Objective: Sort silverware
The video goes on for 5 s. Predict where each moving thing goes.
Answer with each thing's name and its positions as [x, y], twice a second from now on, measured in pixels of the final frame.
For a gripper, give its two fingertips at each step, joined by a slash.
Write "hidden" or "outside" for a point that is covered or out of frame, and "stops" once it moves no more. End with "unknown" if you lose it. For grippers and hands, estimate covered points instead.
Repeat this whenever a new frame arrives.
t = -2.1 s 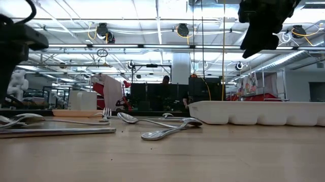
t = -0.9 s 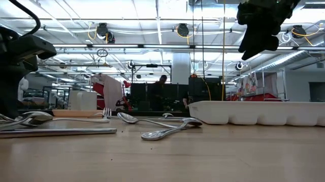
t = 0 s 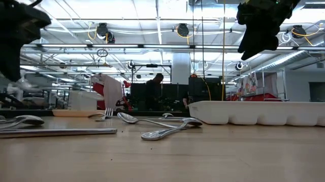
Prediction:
metal spoon: [59, 90] [102, 60] [146, 43] [182, 43] [214, 53] [232, 77] [238, 91] [244, 96] [247, 101] hidden hidden
robot's left gripper: [15, 79]/[15, 79] [65, 55]/[65, 55] [126, 37]/[126, 37] [161, 43]/[161, 43] [194, 49]/[194, 49] [216, 69]/[216, 69] [226, 83]/[226, 83] [234, 88]/[234, 88] [239, 93]/[239, 93] [242, 92]/[239, 96] [219, 45]/[219, 48]
robot's right gripper: [238, 53]/[242, 59] [237, 53]/[241, 59] [244, 60]/[249, 64] [262, 68]/[266, 69] [317, 66]/[320, 69] [318, 63]/[321, 68] [306, 61]/[309, 66] [299, 60]/[302, 65] [299, 60]/[301, 65] [297, 59]/[298, 65] [281, 59]/[284, 63]

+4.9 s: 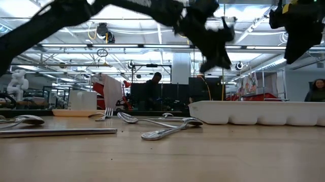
silver utensil: [168, 117] [168, 117] [168, 117] [168, 117] [168, 117] [168, 117] [167, 117] [171, 112] [192, 87] [220, 74] [240, 82]
robot's left gripper: [229, 60]/[229, 64] [150, 9]/[149, 6] outside outside outside outside outside outside stops
robot's right gripper: [286, 60]/[288, 64] [254, 51]/[258, 56] [207, 62]/[207, 70] [159, 64]/[166, 66] [162, 92]/[171, 93] [159, 109]/[170, 111] [160, 118]/[168, 120] [163, 119]/[163, 119] [164, 99]/[164, 99] [227, 63]/[227, 63] [263, 87]/[263, 87]

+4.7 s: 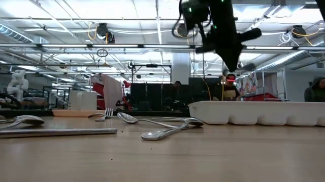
silver utensil: [234, 71] [245, 89] [251, 100] hidden hidden hidden [239, 105] stops
robot's right gripper: [234, 71]/[234, 71] [270, 92]/[270, 92] [258, 105]/[258, 105] [251, 113]/[252, 113] [236, 105]/[244, 99] [220, 98]/[228, 93] [229, 94]/[236, 88] [212, 86]/[220, 81] [212, 93]/[220, 89] [224, 104]/[230, 101] [230, 100]/[230, 100]

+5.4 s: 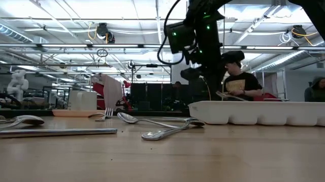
silver utensil: [237, 98] [242, 95] [239, 97] [241, 103] hidden hidden hidden hidden hidden hidden hidden
robot's right gripper: [217, 91]/[217, 91] [225, 84]/[225, 84] [219, 89]/[219, 89] [229, 88]/[229, 88] [241, 104]/[243, 104] [230, 91]/[240, 86] [273, 78]/[274, 78] [300, 100]/[300, 100] [302, 109]/[302, 109] [289, 115]/[289, 115] [278, 104]/[278, 104]

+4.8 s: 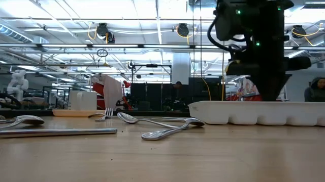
shiny metal utensil: hidden hidden hidden hidden hidden hidden hidden [317, 117] [291, 98] [258, 75] [232, 57]
robot's right gripper: [269, 108]/[269, 108] [281, 103]/[281, 103] [281, 64]/[281, 64] outside/[315, 73] outside outside outside outside [303, 92]/[303, 92] [243, 83]/[243, 83] [236, 51]/[236, 51]

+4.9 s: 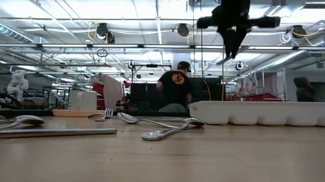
shiny metal utensil: [231, 56] [233, 60] [234, 69] [231, 92] [231, 101] hidden hidden hidden hidden hidden hidden
robot's right gripper: [232, 57]/[232, 57] [239, 45]/[239, 45] [232, 70]/[232, 70] [233, 96]/[233, 96] [232, 103]/[232, 103] [235, 112]/[234, 112] [236, 113]/[229, 111] [206, 80]/[200, 77] [156, 26]/[161, 30] [158, 89]/[163, 89] [161, 111]/[170, 110]

